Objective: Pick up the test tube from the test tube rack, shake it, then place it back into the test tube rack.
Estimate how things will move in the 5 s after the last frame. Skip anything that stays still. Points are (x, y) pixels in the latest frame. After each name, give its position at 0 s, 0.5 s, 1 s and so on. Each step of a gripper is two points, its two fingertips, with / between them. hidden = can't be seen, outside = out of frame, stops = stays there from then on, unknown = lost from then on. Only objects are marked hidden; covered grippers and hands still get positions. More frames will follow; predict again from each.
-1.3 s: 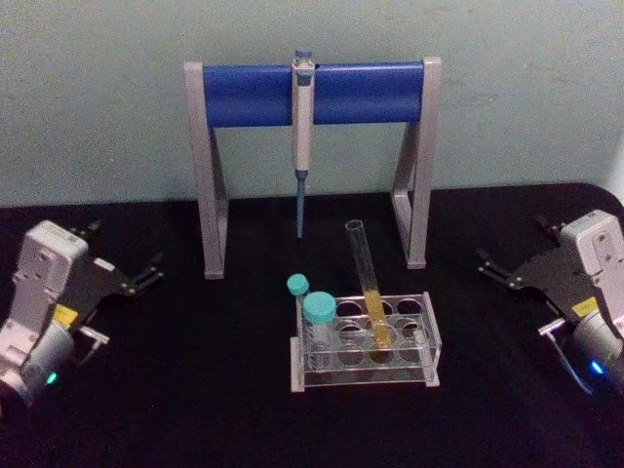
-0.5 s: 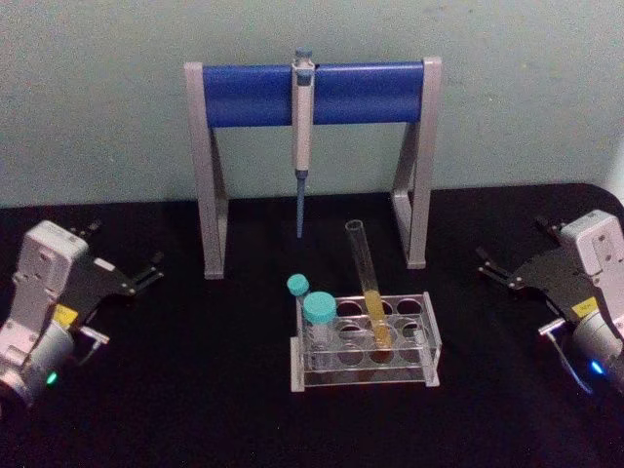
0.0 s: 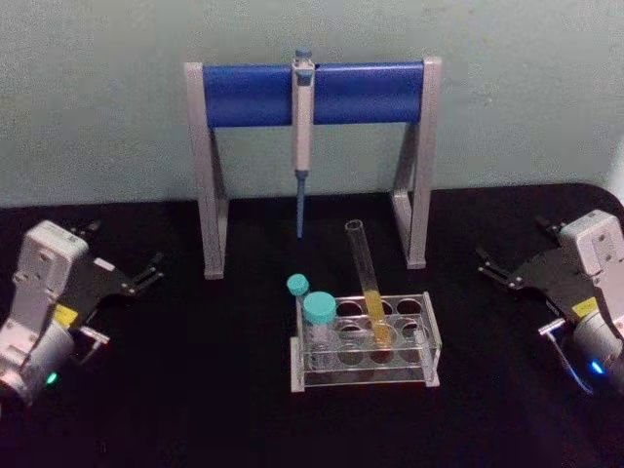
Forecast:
robot's right gripper: (484, 250)/(540, 219) (491, 233)/(550, 206) (437, 242)/(490, 203) (379, 263)/(423, 216) (347, 269)/(387, 223) (341, 270)/(378, 226) (339, 272)/(376, 229) (338, 273)/(375, 230) (340, 271)/(373, 231) (348, 260)/(365, 241) (353, 256)/(362, 245)

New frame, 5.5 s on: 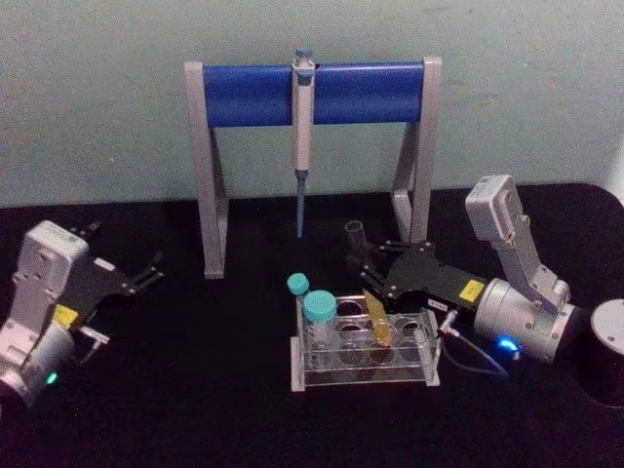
glass test tube with yellow liquid: (370, 284) (376, 270) (395, 229) (397, 219) (387, 233) (408, 245) (421, 226) (413, 203) (400, 218) (408, 214) (415, 209)
robot's right gripper: (353, 256)/(362, 246) (364, 240)/(373, 230) (387, 199)/(398, 189) (400, 186)/(411, 176) (373, 202)/(383, 191) (400, 226)/(410, 214) (421, 192)/(434, 180) (409, 168)/(421, 159) (402, 189)/(410, 180) (418, 211)/(428, 199) (407, 190)/(419, 177)

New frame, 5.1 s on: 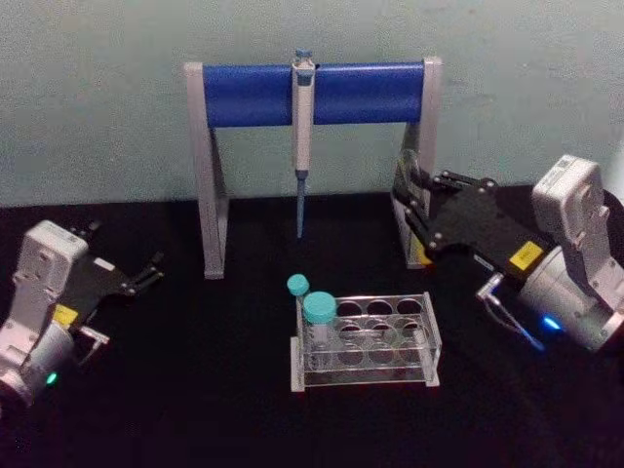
glass test tube with yellow liquid: (416, 208) (378, 218) (399, 247) (416, 222) (402, 207) (390, 221) (390, 240) (388, 248) (384, 255) (382, 262) (379, 270)
robot's right gripper: (402, 183)/(414, 170) (373, 189)/(383, 178) (389, 216)/(398, 204) (408, 205)/(420, 193) (394, 171)/(407, 160) (382, 195)/(392, 184) (385, 210)/(394, 199) (384, 217)/(393, 207) (379, 223)/(388, 213) (375, 231)/(385, 221) (372, 240)/(381, 230)

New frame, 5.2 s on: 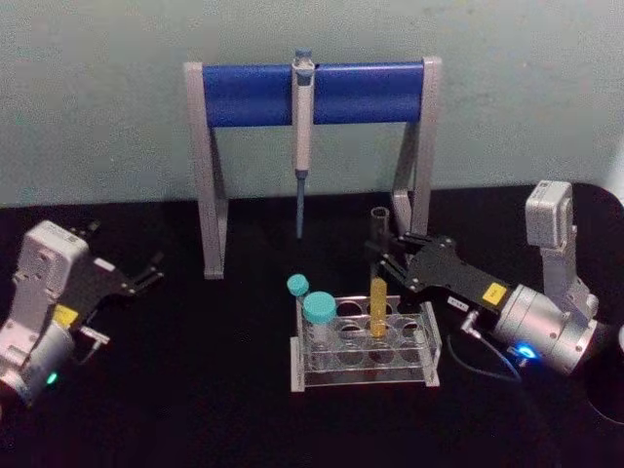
glass test tube with yellow liquid: (378, 273) (377, 279) (375, 285) stops
robot's right gripper: (371, 242)/(380, 233) (369, 248)/(378, 238) (367, 254)/(375, 245) (367, 254)/(376, 245) (362, 258)/(378, 241) (354, 267)/(387, 232) (351, 267)/(387, 226) (415, 200)/(464, 166) (456, 225)/(512, 206) (455, 256)/(508, 240) (454, 255)/(507, 238)

